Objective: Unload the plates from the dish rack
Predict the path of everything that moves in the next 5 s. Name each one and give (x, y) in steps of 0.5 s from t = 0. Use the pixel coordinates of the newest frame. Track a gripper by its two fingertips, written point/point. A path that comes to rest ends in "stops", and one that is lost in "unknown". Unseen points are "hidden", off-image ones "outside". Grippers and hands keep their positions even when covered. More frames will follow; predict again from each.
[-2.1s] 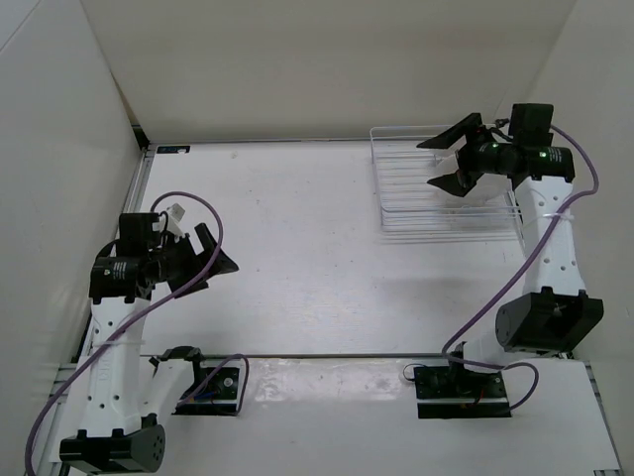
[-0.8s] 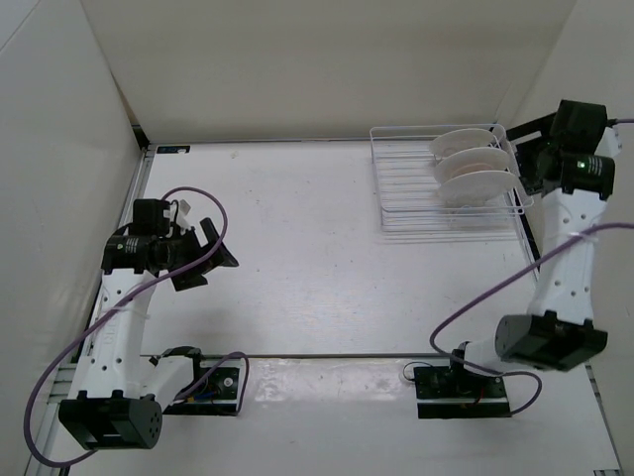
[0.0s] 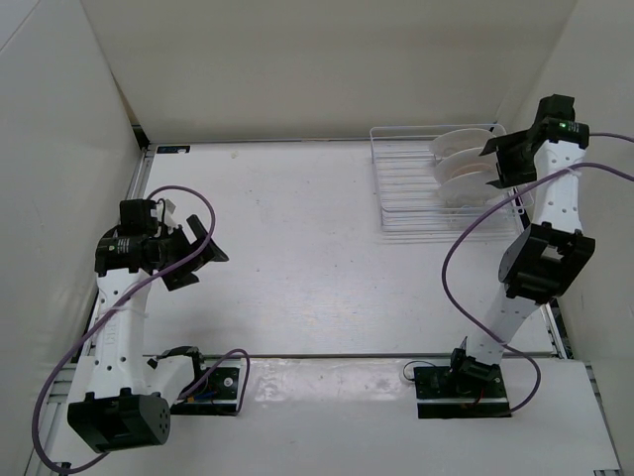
white plate with orange sunburst: (472, 167) (472, 167) (472, 168) (469, 170) (466, 172) (464, 171) (442, 173) (404, 183) (398, 170) stops
white plate with orange sunburst: (478, 188) (478, 189) (478, 191) (477, 193) (474, 192) (471, 187) (465, 169) (462, 161) stops
robot's left gripper: (198, 277)/(226, 257) (197, 280)/(225, 259) (197, 281)/(224, 260) (197, 283)/(225, 262) (198, 283)/(225, 262) (198, 282)/(226, 261) (200, 283)/(227, 262) (202, 284)/(229, 263) (203, 285)/(229, 264) (203, 286)/(230, 265) (205, 290)/(232, 268)
robot's right gripper: (483, 157)/(489, 183) (477, 176)/(482, 194) (476, 181)/(478, 189) (475, 183)/(477, 190) (474, 182)/(476, 189) (473, 178)/(475, 185) (470, 158)/(470, 158) (458, 187)/(459, 194) (443, 188)/(452, 203) (414, 186)/(425, 198) (405, 194)/(413, 204)

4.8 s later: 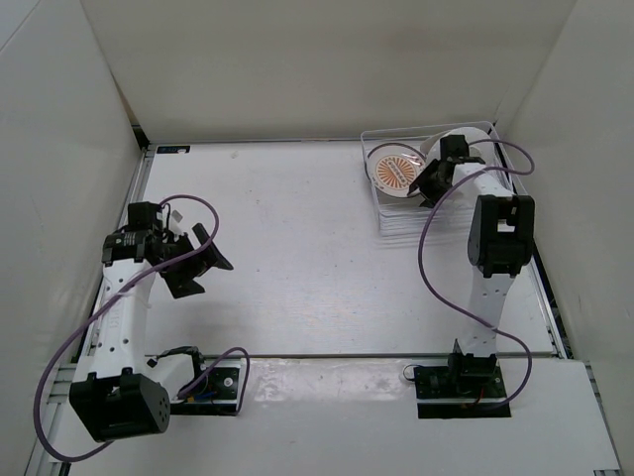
white wire dish rack: (441, 182) (439, 174) (436, 171) (436, 173) (435, 170) (435, 170) (434, 170) (433, 168) (430, 164) (429, 167) (427, 175)
white plate with orange sunburst: (396, 170) (396, 164) (389, 158) (389, 160) (388, 157) (388, 159) (388, 159) (385, 153) (381, 150) (380, 154) (379, 162)
white plate with orange sunburst: (461, 160) (459, 153) (453, 150) (453, 153) (452, 149) (452, 149) (452, 149) (450, 145) (446, 142) (445, 144) (444, 152)
small white plate: (453, 144) (450, 139) (446, 136) (446, 138) (444, 135) (444, 136) (443, 135) (441, 132) (438, 129) (436, 131) (435, 136)
robot's right gripper: (409, 194)/(420, 205) (402, 188)/(409, 196) (405, 186)/(405, 186) (401, 178)/(406, 187) (402, 164)/(405, 174) (406, 176)/(411, 185) (404, 173)/(409, 183) (403, 161)/(406, 169) (396, 165)/(400, 174) (394, 170)/(395, 173) (395, 187)/(395, 187)

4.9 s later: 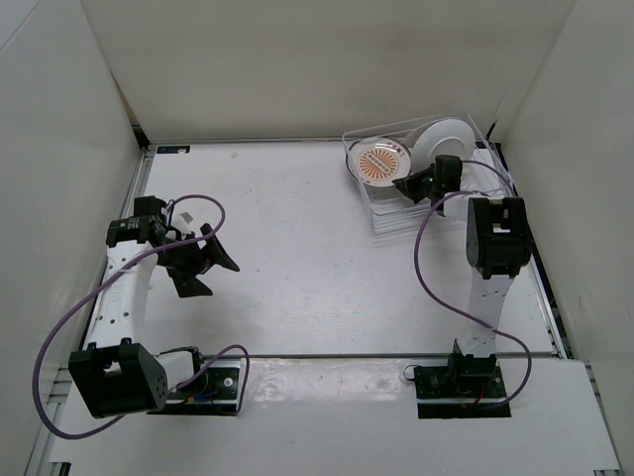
white plate with orange sunburst: (378, 162) (381, 164) (381, 162) (378, 157) (374, 152) (384, 235) (389, 281) (389, 299) stops
white plate with orange sunburst: (443, 151) (447, 157) (450, 163) (448, 161) (443, 155) stops
robot's right gripper: (394, 184)/(394, 184) (394, 194)/(394, 194) (392, 178)/(392, 178) (395, 144)/(395, 144) (396, 167)/(396, 167) (417, 233)/(417, 233) (417, 321)/(417, 321) (438, 279)/(460, 299) (453, 137)/(461, 166) (445, 123)/(446, 152) (454, 108)/(448, 137)

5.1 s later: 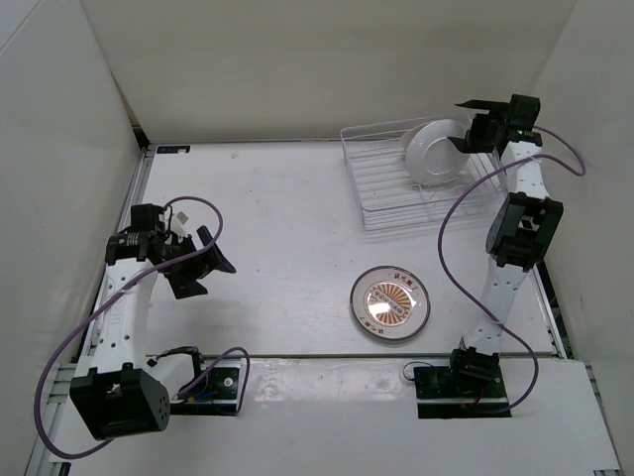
white wire dish rack: (423, 175) (423, 175) (423, 175) (424, 176) (424, 176) (424, 176) (424, 176) (423, 176) (395, 182) (349, 192) (344, 192)
white plate with orange sunburst: (438, 153) (438, 153) (439, 153) (440, 153) (440, 153) (440, 153) (440, 153) (439, 153) (413, 161) (372, 174) (367, 174)
small white plate: (431, 138) (431, 138) (431, 138) (432, 139) (432, 139) (432, 139) (432, 139) (431, 139) (408, 145) (370, 155) (365, 155)
robot's left gripper: (207, 290)/(233, 270) (205, 289)/(231, 268) (210, 247)/(229, 222) (274, 95)/(290, 86) (335, 132)/(355, 133) (337, 133)/(357, 131) (323, 158)/(347, 148) (341, 184)/(364, 177) (329, 189)/(332, 189) (259, 198)/(282, 186) (268, 106)/(284, 99)
robot's right gripper: (456, 107)/(449, 136) (442, 133)/(437, 162) (435, 156)/(435, 186) (454, 171)/(463, 201) (469, 199)/(488, 227) (476, 209)/(495, 238) (469, 222)/(488, 252) (470, 231)/(494, 259) (473, 234)/(498, 260) (467, 235)/(490, 263) (464, 238)/(486, 265)

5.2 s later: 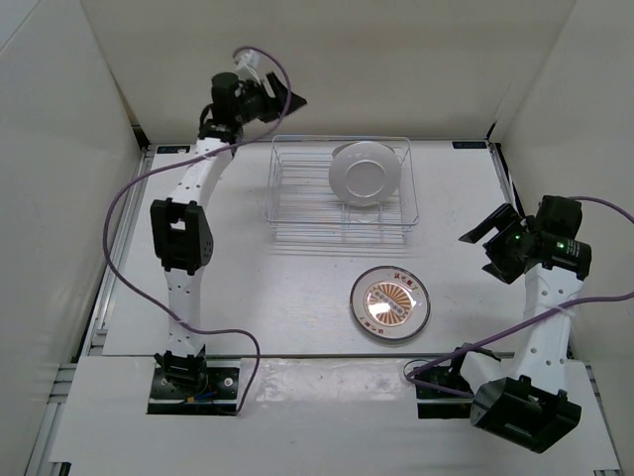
white plate with orange sunburst: (365, 174) (365, 174) (366, 174) (364, 172) (361, 166) (353, 149) (346, 158) (346, 202) (348, 240) (348, 270) (369, 282)
small white plate: (363, 155) (363, 155) (363, 155) (358, 156) (351, 159) stops
robot's left gripper: (292, 108)/(308, 103) (334, 158)/(352, 160) (344, 155)/(351, 156) (355, 152)/(356, 152) (355, 141)/(356, 141) (345, 108)/(345, 107) (342, 108)/(343, 108) (358, 183)/(359, 184) (349, 269)/(349, 271) (366, 295)/(365, 297) (385, 311)/(384, 314)
robot's right gripper: (462, 238)/(484, 265) (462, 240)/(485, 265) (462, 243)/(485, 269) (462, 244)/(484, 270) (462, 244)/(484, 270) (462, 244)/(484, 270) (454, 217)/(468, 247) (445, 190)/(443, 224) (422, 240)/(422, 275) (402, 275)/(404, 310) (397, 292)/(397, 306)

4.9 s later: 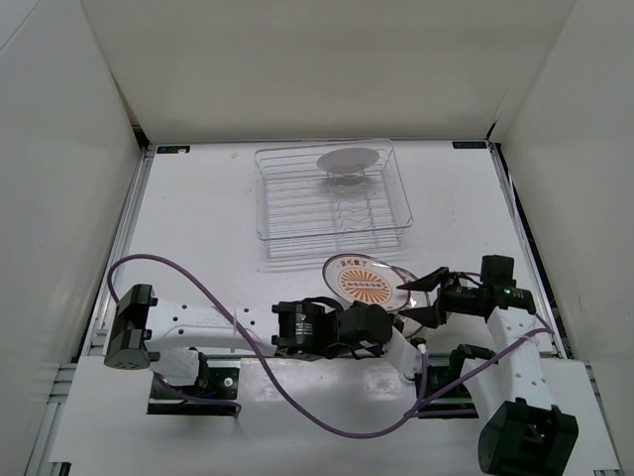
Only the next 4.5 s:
white plate with orange sunburst: (367, 283) (384, 281) (394, 289) (398, 301) (392, 299) stops
robot's left gripper: (382, 309)/(382, 312) (370, 280)/(373, 319) (254, 231)/(290, 259) (239, 242)/(273, 265) (277, 196)/(311, 213) (312, 163)/(331, 172) (327, 139)/(344, 149) (338, 149)/(342, 152) (344, 150)/(346, 152) (343, 130)/(344, 131)
robot's right gripper: (397, 288)/(398, 309) (409, 299)/(409, 299) (426, 303)/(426, 303) (414, 307)/(430, 326) (433, 298)/(459, 323) (446, 292)/(476, 314) (454, 286)/(486, 307) (457, 283)/(491, 302) stops

